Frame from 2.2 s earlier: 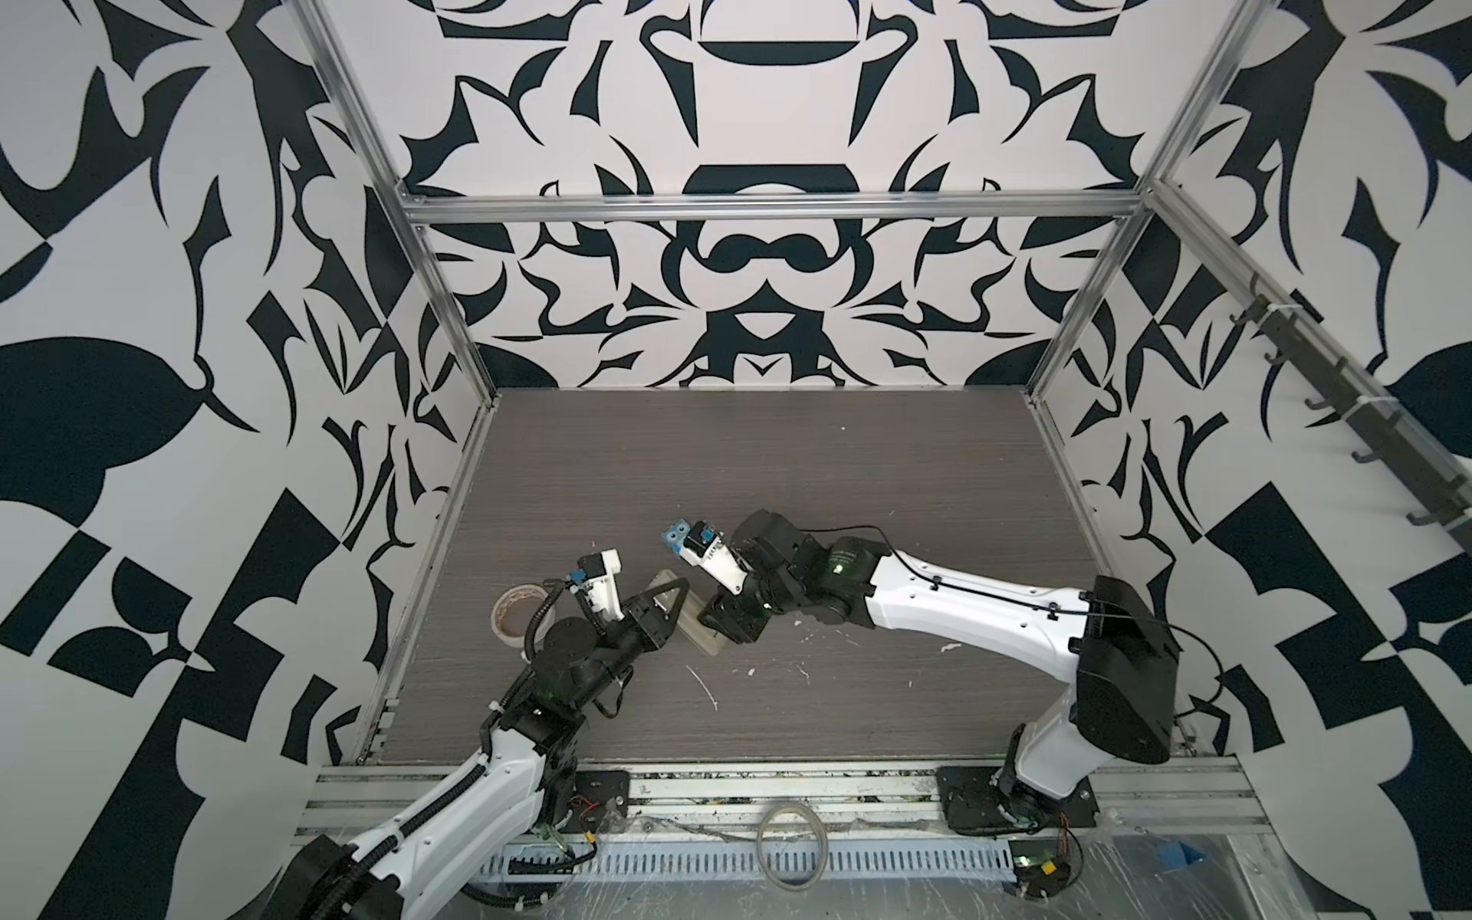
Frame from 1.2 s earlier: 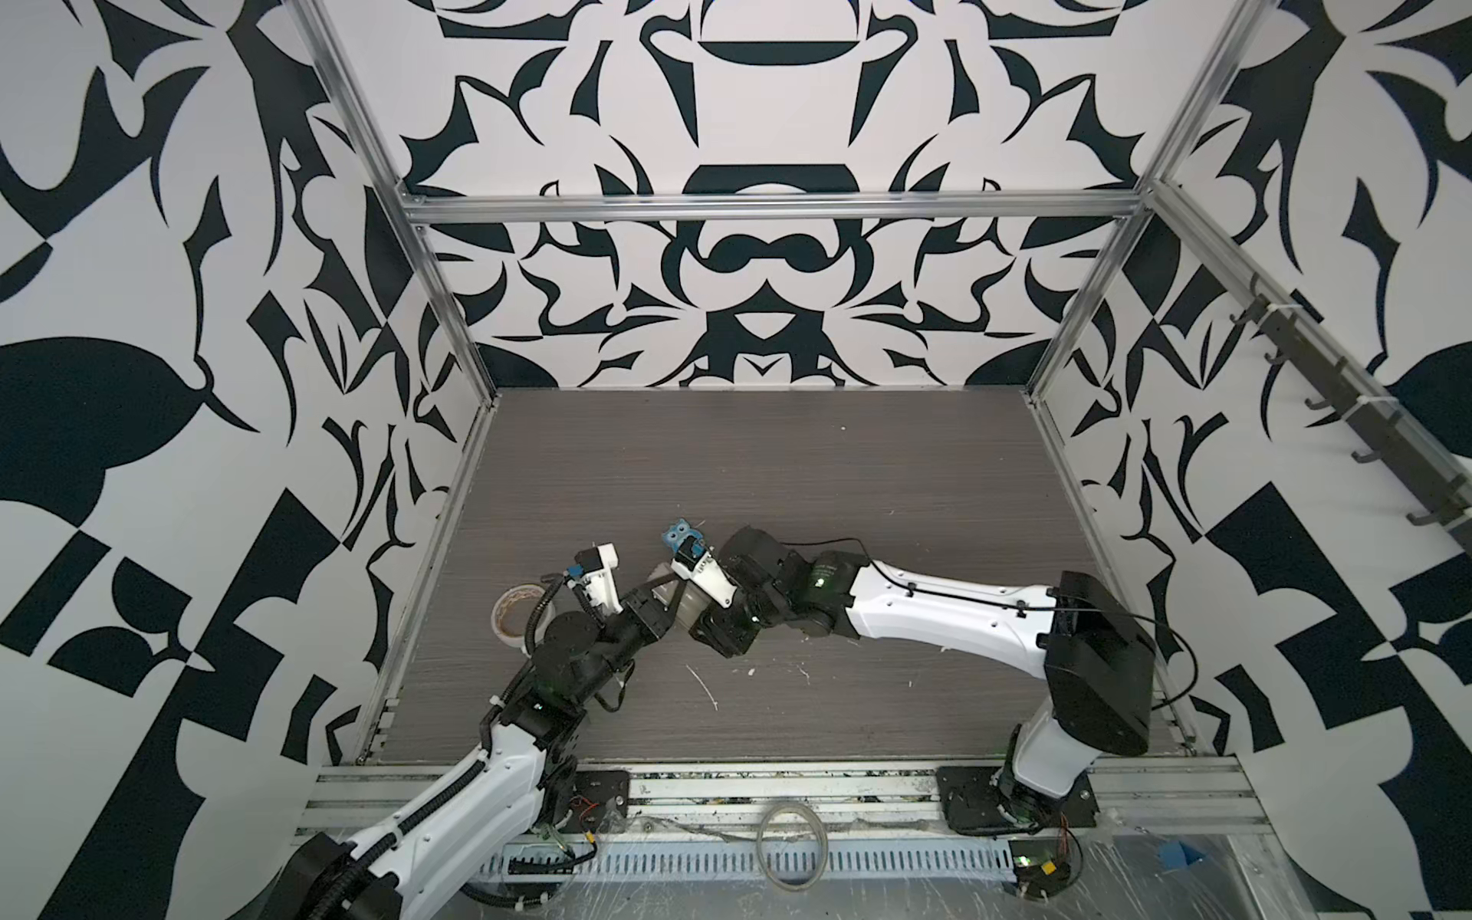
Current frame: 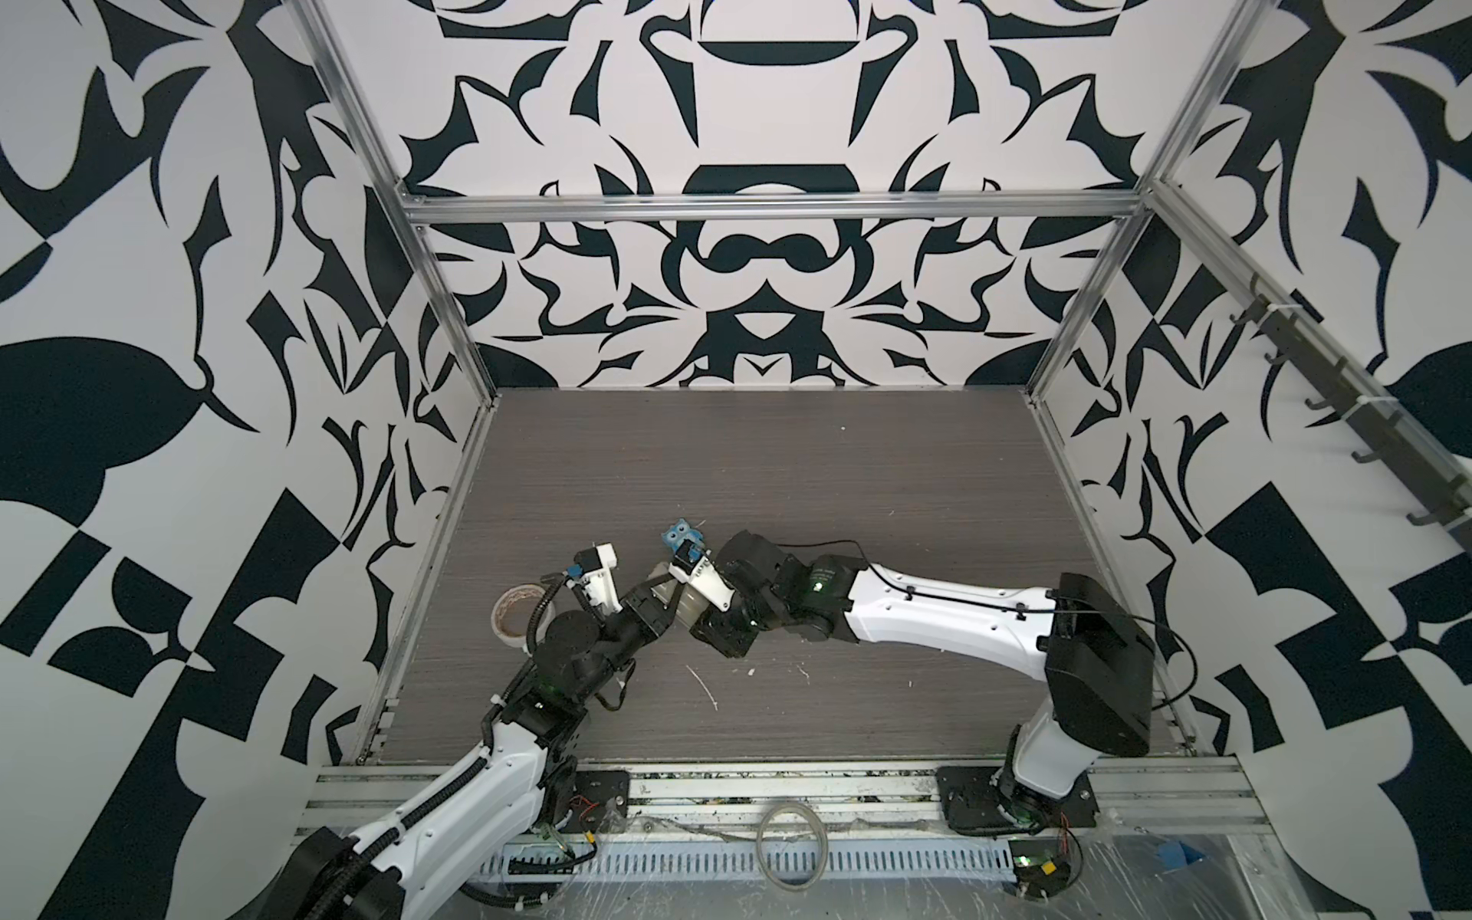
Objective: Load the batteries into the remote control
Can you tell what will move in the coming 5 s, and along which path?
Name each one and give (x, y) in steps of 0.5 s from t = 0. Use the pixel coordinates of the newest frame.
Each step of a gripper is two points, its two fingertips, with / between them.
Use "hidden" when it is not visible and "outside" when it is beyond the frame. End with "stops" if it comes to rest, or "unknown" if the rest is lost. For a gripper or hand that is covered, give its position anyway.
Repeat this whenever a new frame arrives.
white remote control: (688, 600) (688, 600) (689, 600) (708, 586) (726, 563) stops
robot's left gripper: (679, 577)/(684, 573) (678, 574)/(683, 570) (678, 574)/(684, 570) (672, 576)/(693, 569) (697, 559)/(723, 579) (714, 557)/(738, 585) (737, 543)/(751, 582) (751, 552)/(759, 585) stops
robot's right gripper: (694, 632)/(713, 604) (693, 634)/(713, 603) (696, 632)/(714, 604) (712, 622)/(731, 598) (729, 600)/(744, 578) (749, 595)/(757, 572) (752, 604)/(754, 577) stops

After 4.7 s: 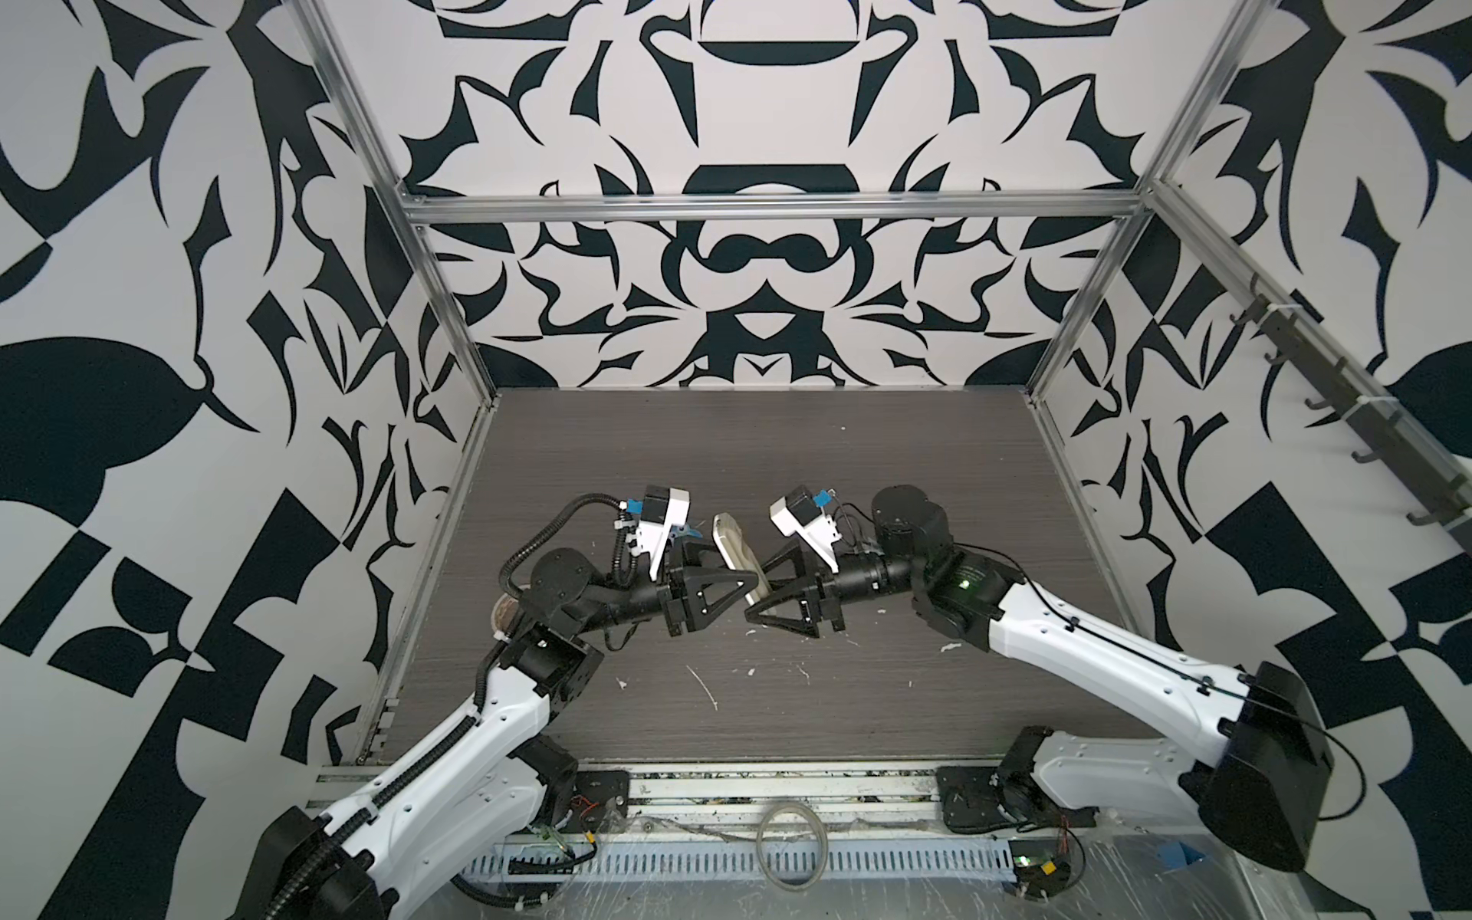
white remote control: (741, 559) (732, 557) (726, 555) (723, 561) (728, 577) (741, 592) stops
robot's left gripper: (752, 556)/(758, 579) (741, 553)/(752, 571) (724, 542)/(745, 550) (714, 559)/(739, 558) (716, 582)/(745, 578) (731, 588)/(761, 585) (736, 589)/(766, 586) (736, 589)/(765, 585) (735, 589)/(765, 585) (735, 589)/(765, 584) (723, 586)/(774, 578)
robot's right gripper: (748, 612)/(747, 582) (751, 612)/(754, 577) (765, 595)/(782, 558) (788, 585)/(815, 548) (801, 584)/(834, 550) (807, 589)/(840, 554) (809, 587)/(843, 553) stops

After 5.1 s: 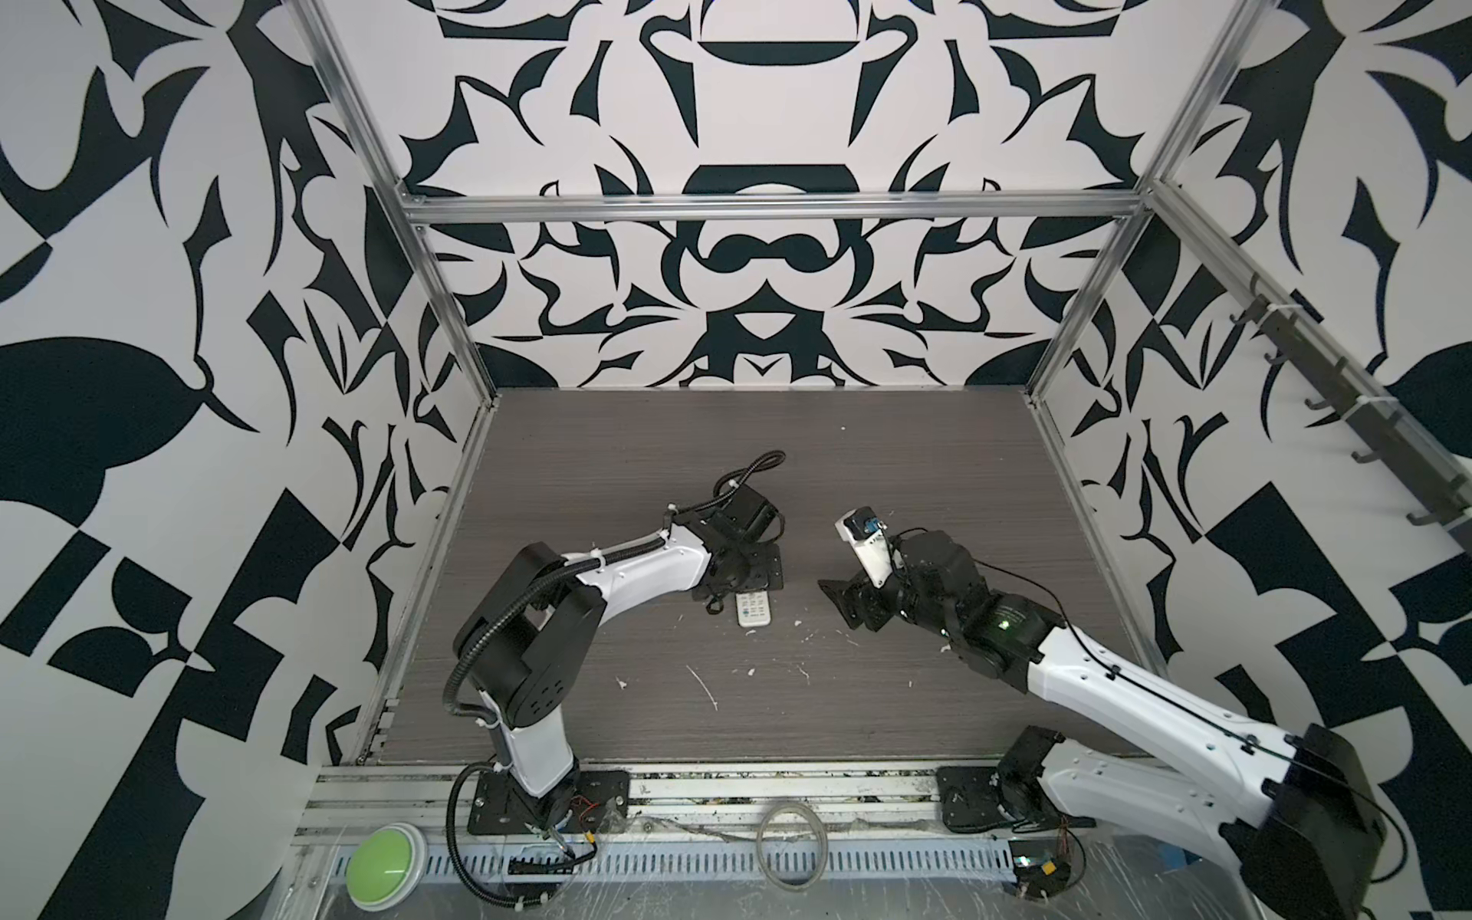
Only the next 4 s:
robot's left gripper: (719, 582)/(774, 576) (684, 565)/(741, 564) (592, 557)/(653, 545) (526, 562)/(590, 540) (516, 583)/(580, 572) (523, 557)/(585, 547) (534, 534)/(595, 525) (514, 525)/(574, 510) (516, 525)/(574, 510)
robot's right gripper: (821, 582)/(858, 551) (866, 560)/(926, 536) (934, 555)/(1003, 555) (942, 578)/(1011, 578) (940, 569)/(1008, 569) (939, 560)/(1004, 560) (920, 548)/(981, 543) (942, 514)/(1002, 520) (941, 524)/(1001, 530)

